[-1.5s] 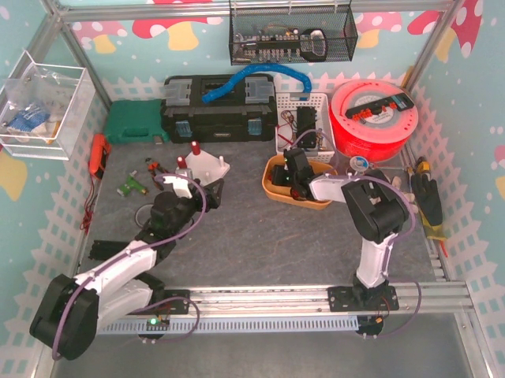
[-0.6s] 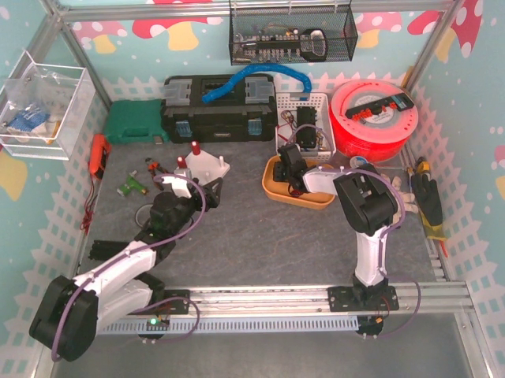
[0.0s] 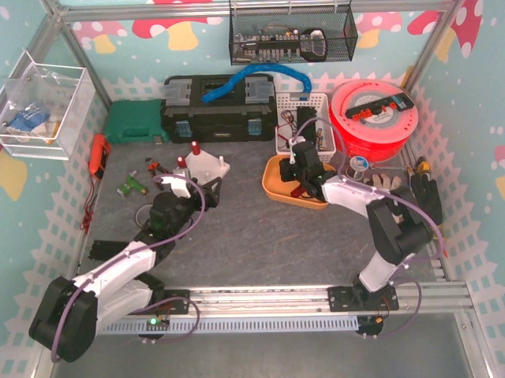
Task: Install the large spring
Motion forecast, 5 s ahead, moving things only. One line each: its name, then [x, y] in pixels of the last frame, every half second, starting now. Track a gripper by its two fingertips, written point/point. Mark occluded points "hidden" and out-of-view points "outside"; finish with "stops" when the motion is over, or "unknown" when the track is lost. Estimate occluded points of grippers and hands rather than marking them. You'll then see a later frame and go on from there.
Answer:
large red spring: hidden hidden hidden [266, 200] [264, 206] [263, 209] [261, 212] [249, 198] [232, 176] hidden hidden
robot's left gripper: [196, 179]/[220, 179] [201, 181]/[221, 180] [244, 189]/[252, 193] [259, 199]/[266, 205] [264, 199]/[270, 205] [264, 204]/[269, 208] [265, 209]/[269, 213] [255, 201]/[260, 204] [221, 172]/[229, 173] [212, 155]/[221, 155] [211, 155]/[219, 155]
robot's right gripper: [281, 163]/[289, 162] [275, 183]/[281, 177] [261, 202]/[265, 194] [260, 204]/[264, 195] [260, 207]/[264, 198] [261, 210]/[264, 201] [259, 214]/[262, 205] [257, 212]/[269, 188] [266, 180]/[293, 162] [281, 183]/[311, 169] [280, 186]/[308, 171]

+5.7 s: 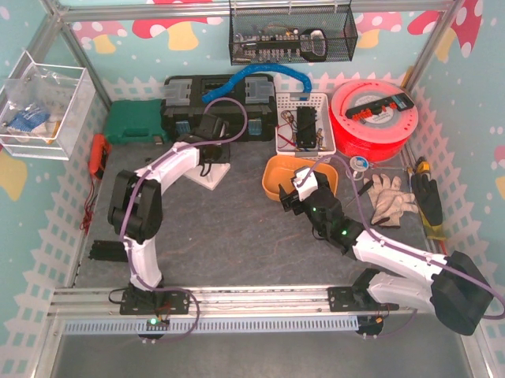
robot's left gripper: [216, 155]/[224, 155] [215, 156]/[225, 156] [213, 153]/[229, 153] [212, 157]/[233, 156] [201, 162]/[225, 161] [227, 172]/[245, 173] [248, 195]/[262, 194] [244, 197]/[261, 195] [240, 195]/[258, 194] [235, 191]/[255, 189] [233, 186]/[255, 185]
robot's right gripper: [281, 185]/[309, 171] [280, 186]/[309, 172] [282, 186]/[310, 172] [285, 183]/[311, 171] [286, 188]/[312, 175] [291, 182]/[312, 173] [292, 186]/[308, 180] [297, 185]/[312, 193] [290, 186]/[305, 195] [291, 183]/[299, 186] [291, 182]/[302, 184]

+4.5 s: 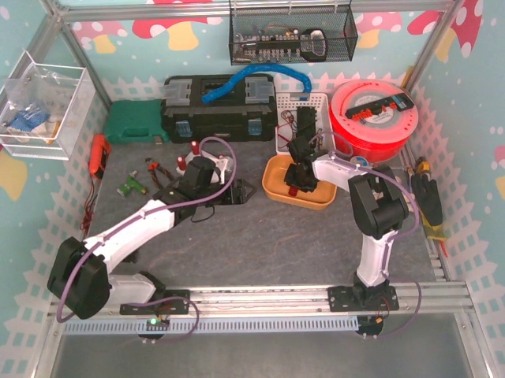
large red spring: [294, 190] [295, 189] [297, 189] hidden [270, 172] [264, 173] [254, 175] [242, 174] [227, 170] hidden hidden
robot's left gripper: [235, 191]/[255, 189] [233, 186]/[255, 185] [229, 182]/[253, 181] [224, 181]/[247, 177] [231, 170]/[246, 167] [240, 168]/[254, 168] [249, 178]/[260, 178] [254, 178]/[257, 178] [233, 172]/[239, 171] [204, 170]/[211, 169] [204, 167]/[211, 166]
robot's right gripper: [291, 183]/[299, 186] [291, 182]/[302, 184] [291, 185]/[302, 186] [293, 183]/[301, 183] [279, 157]/[286, 154] [259, 179]/[264, 170] [249, 181]/[253, 172] [248, 182]/[252, 173] [251, 191]/[270, 166] [264, 186]/[289, 167] [271, 188]/[297, 169]

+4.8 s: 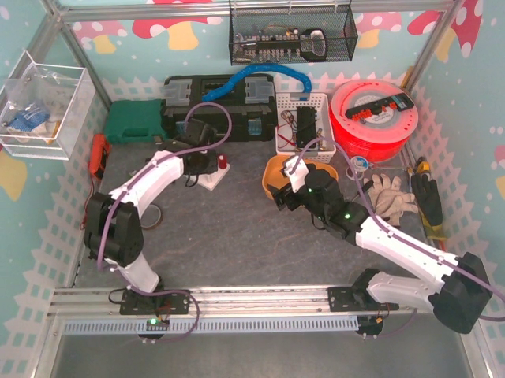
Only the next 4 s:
robot's left gripper: [203, 166]/[210, 165] [203, 168]/[211, 168] [204, 173]/[212, 172] [200, 174]/[218, 172] [178, 153]/[208, 147] [158, 165]/[188, 163] [148, 169]/[178, 165] [150, 169]/[179, 165] [147, 172]/[176, 168]
robot's right gripper: [269, 186]/[295, 167] [272, 187]/[298, 169] [271, 188]/[297, 170] [273, 187]/[299, 169] [304, 166]/[336, 159] [346, 164]/[377, 167] [343, 173]/[373, 173] stops

